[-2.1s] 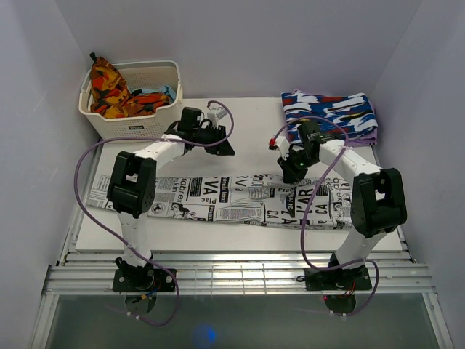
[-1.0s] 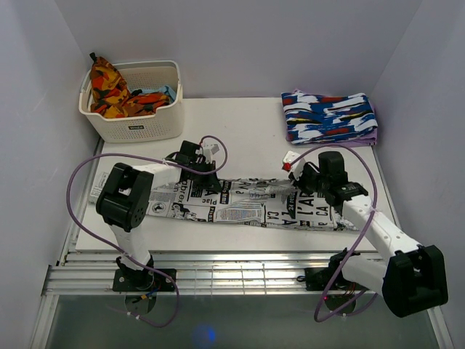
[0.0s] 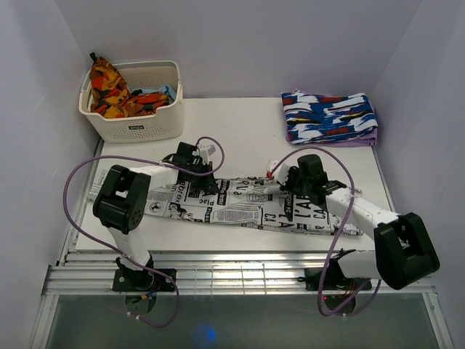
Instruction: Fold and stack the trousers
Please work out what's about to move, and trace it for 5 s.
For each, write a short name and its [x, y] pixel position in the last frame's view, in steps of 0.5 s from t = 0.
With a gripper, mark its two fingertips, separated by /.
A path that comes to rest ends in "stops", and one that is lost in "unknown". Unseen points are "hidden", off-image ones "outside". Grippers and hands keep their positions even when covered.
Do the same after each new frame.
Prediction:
newspaper-print trousers: [230, 203] [231, 201] [232, 201] [235, 199] [242, 198] [248, 197] [251, 197] [253, 197] [247, 194] [241, 186] [255, 186]
robot's left gripper: [217, 191]/[217, 191] [217, 190]/[217, 190] [211, 185]/[219, 186] [188, 194]/[196, 193] [145, 179]/[160, 174] [101, 195]/[117, 190] [115, 192]/[129, 187] [134, 187]/[135, 187] [109, 176]/[109, 176] [134, 156]/[134, 156] [196, 159]/[196, 159]
robot's right gripper: [288, 182]/[288, 182] [281, 173]/[294, 158] [281, 178]/[292, 163] [303, 210]/[314, 204] [313, 212]/[325, 205] [325, 213]/[338, 204] [333, 213]/[346, 203] [334, 213]/[347, 203] [320, 207]/[333, 198] [325, 196]/[337, 189] [333, 203]/[347, 196]

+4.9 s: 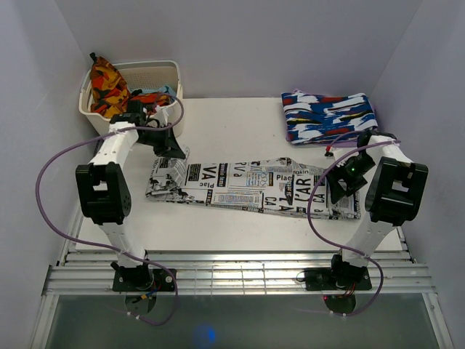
newspaper-print trousers: [254, 186] [262, 187] [265, 187] [268, 187] [268, 187] [268, 188] [267, 192] [267, 193] [266, 193] [250, 189] [237, 183]
robot's left gripper: [186, 157]/[186, 157] [225, 169]/[225, 169] [240, 174]/[240, 174] [248, 176]/[252, 176] [233, 155]/[248, 154] [195, 174]/[202, 170] [185, 185]/[190, 179] [152, 174]/[163, 169] [175, 188]/[180, 184] [162, 178]/[162, 178] [176, 153]/[176, 153]
robot's right gripper: [332, 203]/[346, 196] [335, 205]/[350, 198] [334, 205]/[349, 200] [334, 205]/[349, 200] [321, 185]/[335, 178] [247, 175]/[253, 168] [248, 201]/[253, 199] [276, 184]/[286, 177] [339, 205]/[356, 210] [333, 204]/[348, 209] [315, 194]/[328, 200]

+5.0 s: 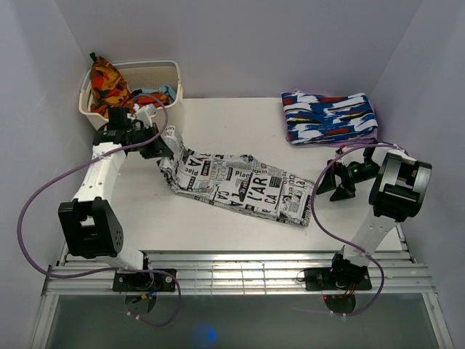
newspaper-print trousers: [237, 183] [248, 186] [254, 190] [255, 190] [256, 190] [256, 190] [258, 190] [258, 189] [260, 187] [261, 186] [260, 179]
robot's left gripper: [173, 153]/[173, 153] [222, 165]/[222, 165] [264, 179]/[264, 179] [286, 189]/[286, 189] [300, 198]/[300, 198] [289, 197]/[300, 196] [252, 165]/[265, 164] [224, 195]/[229, 190] [216, 195]/[221, 189] [228, 160]/[234, 157] [226, 157]/[233, 154]
robot's right gripper: [317, 193]/[329, 200] [308, 203]/[309, 204] [302, 201]/[302, 201] [298, 200]/[298, 200] [298, 200]/[298, 200] [300, 198]/[303, 199] [310, 183]/[317, 187] [283, 199]/[285, 201] [289, 200]/[292, 202] [288, 169]/[292, 169] [286, 156]/[293, 158]

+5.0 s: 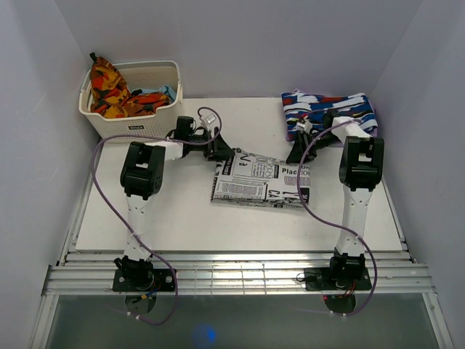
newspaper-print trousers: [260, 180] [262, 177] [262, 177] [262, 176] [261, 175] [262, 174] [266, 171] [291, 140] [322, 103] [327, 106] [329, 110]
robot's left gripper: [228, 158]/[234, 154] [198, 160]/[211, 158] [194, 175]/[210, 170] [207, 170]/[223, 170] [201, 198]/[216, 189] [220, 195]/[226, 190] [227, 188]/[227, 188] [256, 158]/[256, 158] [294, 117]/[294, 117] [301, 127]/[302, 128] [277, 127]/[288, 136]
robot's right gripper: [286, 162]/[291, 164] [307, 173]/[319, 178] [291, 187]/[304, 196] [295, 185]/[296, 186] [295, 188]/[297, 189] [293, 191]/[295, 192] [300, 182]/[302, 182] [327, 137]/[330, 137] [367, 100]/[370, 100] [370, 109]/[372, 109] [362, 111]/[384, 110]

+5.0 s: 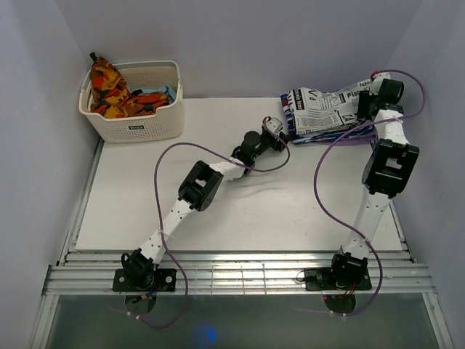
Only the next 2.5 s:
robot's left gripper: [282, 127]/[291, 135] [255, 92]/[272, 100] [209, 137]/[224, 136] [190, 134]/[205, 131] [186, 134]/[202, 131] [177, 131]/[194, 130]
robot's right gripper: [362, 113]/[378, 113] [370, 92]/[394, 90] [355, 85]/[374, 93] [351, 90]/[367, 99] [346, 100]/[364, 107] [311, 93]/[333, 82]

